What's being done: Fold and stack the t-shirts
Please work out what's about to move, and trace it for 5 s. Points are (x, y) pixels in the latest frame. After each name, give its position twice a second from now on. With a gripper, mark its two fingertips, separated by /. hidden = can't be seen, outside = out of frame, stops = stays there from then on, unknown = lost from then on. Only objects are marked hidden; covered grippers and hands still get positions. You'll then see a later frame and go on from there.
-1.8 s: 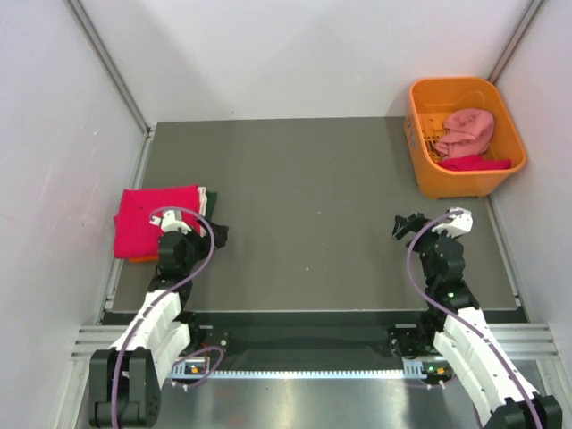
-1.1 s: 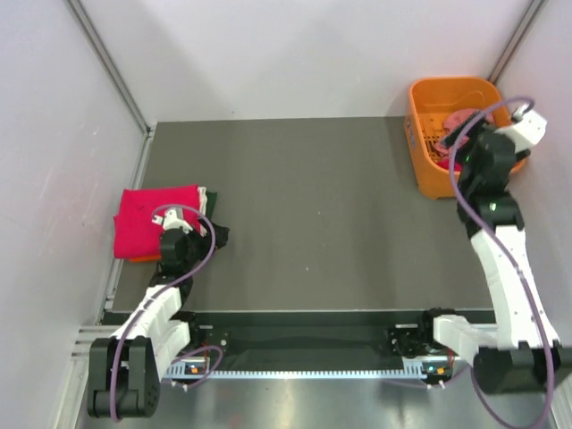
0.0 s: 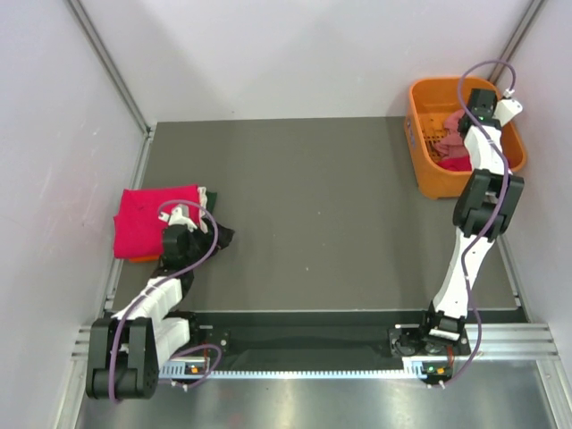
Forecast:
salmon pink t-shirt: (465, 134) (449, 131) (308, 145) (282, 239) (282, 240) (282, 240) (278, 238) (272, 238) (270, 240) (270, 240) (287, 198)
robot's left gripper: (214, 243)/(233, 231) (215, 242)/(233, 230) (215, 240)/(233, 229) (227, 240)/(246, 232) (233, 237)/(251, 233) (244, 239)/(245, 238) (254, 209)/(254, 209) (252, 191)/(252, 191) (249, 191)/(249, 191) (246, 193)/(246, 193) (246, 198)/(246, 198)
robot's right gripper: (474, 140)/(475, 141) (450, 99)/(450, 99) (342, 104)/(342, 104) (340, 218)/(368, 214) (329, 237)/(351, 233) (329, 237)/(352, 233) (332, 242)/(355, 238) (321, 242)/(341, 239) (302, 227)/(314, 227) (306, 233)/(306, 233) (320, 208)/(320, 208)

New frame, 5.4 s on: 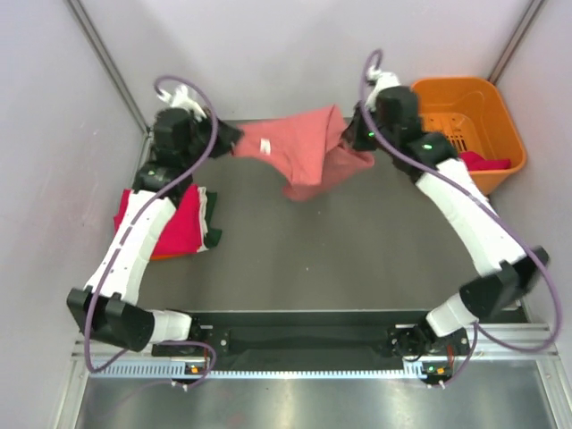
salmon pink t-shirt: (306, 150) (329, 174) (326, 213) (322, 234) (327, 243) (327, 243) (319, 229) (307, 222) stops
robot's left gripper: (241, 133)/(241, 133) (239, 152)/(239, 152) (241, 149)/(241, 149) (232, 190)/(256, 178) (287, 219)/(311, 223) (309, 239)/(319, 241) (289, 183)/(289, 183) (265, 176)/(286, 164) (248, 209)/(271, 201) (241, 250)/(265, 239) (272, 274)/(292, 263)
robot's right gripper: (345, 134)/(345, 134) (390, 159)/(390, 159) (370, 169)/(370, 169) (340, 215)/(340, 215) (328, 211)/(328, 211) (329, 208)/(329, 208) (341, 218)/(341, 218) (285, 260)/(305, 246) (331, 247)/(350, 242) (353, 248)/(375, 247) (357, 245)/(377, 245)

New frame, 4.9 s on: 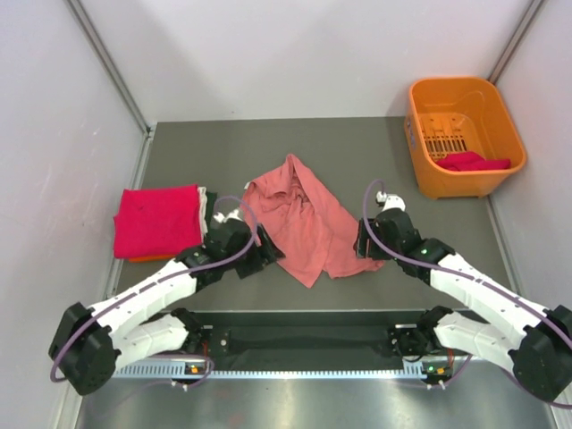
salmon pink t-shirt: (307, 223) (307, 223) (307, 223) (307, 220) (306, 217) (301, 212) (302, 201) (298, 201) (295, 200) (297, 203) (301, 207)
robot's left gripper: (263, 267)/(283, 256) (288, 286)/(306, 276) (308, 278)/(316, 273) (278, 245)/(278, 245) (224, 221)/(224, 221) (191, 207)/(191, 207) stops
robot's right gripper: (357, 245)/(377, 245) (358, 242)/(378, 242) (359, 241)/(378, 242) (358, 251)/(379, 252) (373, 256)/(373, 256) (395, 201)/(395, 201) (390, 152)/(414, 162) (382, 215)/(398, 220) (368, 218)/(379, 222) (379, 222)/(379, 222) (369, 214)/(386, 216)

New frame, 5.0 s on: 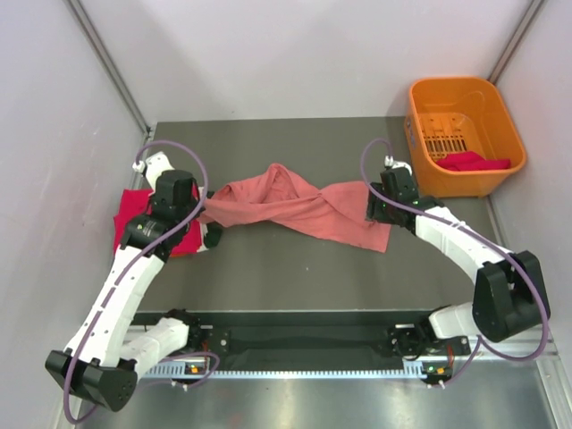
salmon pink t-shirt: (301, 207) (301, 207) (301, 207) (297, 206) (277, 191) (277, 158) (300, 226) (314, 135) (282, 119) (303, 160) (304, 186)
robot's left gripper: (189, 203)/(189, 203) (192, 206)/(192, 206) (192, 207)/(192, 207) (196, 211)/(196, 211) (198, 156)/(198, 156) (49, 119)/(49, 119) (166, 93)/(166, 93) (190, 44)/(190, 44) (201, 78)/(201, 78) (214, 174)/(214, 174) (199, 227)/(199, 227)
robot's right gripper: (369, 214)/(386, 216) (374, 244)/(389, 246) (372, 247)/(384, 248) (377, 243)/(377, 243) (378, 165)/(378, 165) (467, 133)/(467, 133) (440, 127)/(440, 127) (426, 63)/(426, 63) (409, 106)/(409, 106) (398, 192)/(398, 192) (406, 233)/(406, 233)

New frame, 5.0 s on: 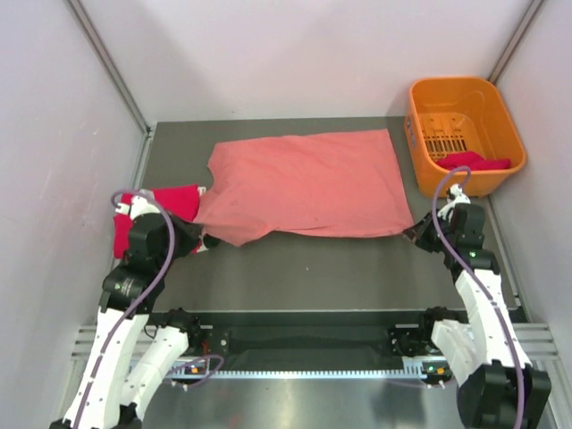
salmon pink t-shirt: (304, 186) (304, 191) (306, 188) (306, 182) (306, 181) (306, 179) (306, 179) (306, 179) (306, 179) (306, 179) (329, 190)
robot's left gripper: (201, 226)/(201, 226) (204, 223)/(204, 223) (209, 201)/(209, 201) (210, 172)/(210, 172) (214, 164)/(214, 164) (217, 150)/(217, 150) (209, 161)/(226, 145) (203, 167)/(220, 152) (204, 175)/(221, 159) (205, 180)/(220, 166) (229, 216)/(245, 206)
robot's right gripper: (407, 232)/(407, 232) (402, 242)/(402, 242) (401, 213)/(401, 213) (401, 201)/(401, 201) (396, 194)/(396, 194) (395, 182)/(396, 182) (390, 186)/(407, 195) (391, 208)/(405, 219) (391, 216)/(401, 230) (401, 213)/(401, 213) (437, 234)/(437, 234)

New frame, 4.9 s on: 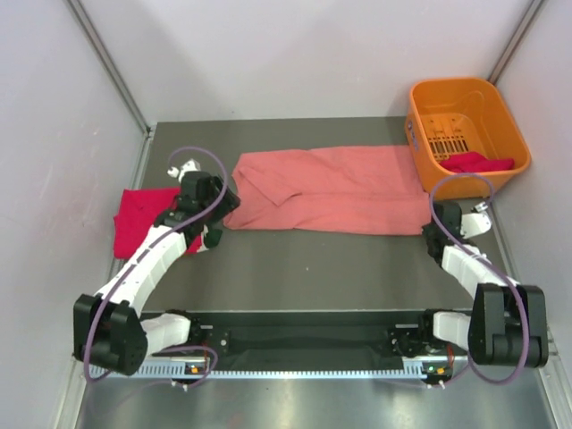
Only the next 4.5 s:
salmon pink t-shirt: (328, 189) (331, 192) (332, 193) (332, 193) (331, 193) (328, 194) (323, 185) (316, 171) (311, 140) (314, 119)
robot's left gripper: (223, 211)/(239, 200) (230, 229)/(244, 220) (236, 236)/(247, 228) (240, 229)/(248, 221) (239, 224)/(239, 224) (227, 220)/(227, 220) (196, 149)/(196, 149) (171, 124)/(171, 124) (193, 92)/(193, 92) (204, 98)/(204, 98)
robot's right gripper: (433, 231)/(433, 231) (434, 235)/(434, 235) (432, 237)/(432, 237) (432, 236)/(432, 236) (432, 235)/(432, 235) (434, 221)/(434, 221) (457, 166)/(457, 166) (486, 152)/(486, 152) (443, 103)/(443, 103) (426, 103)/(426, 103)

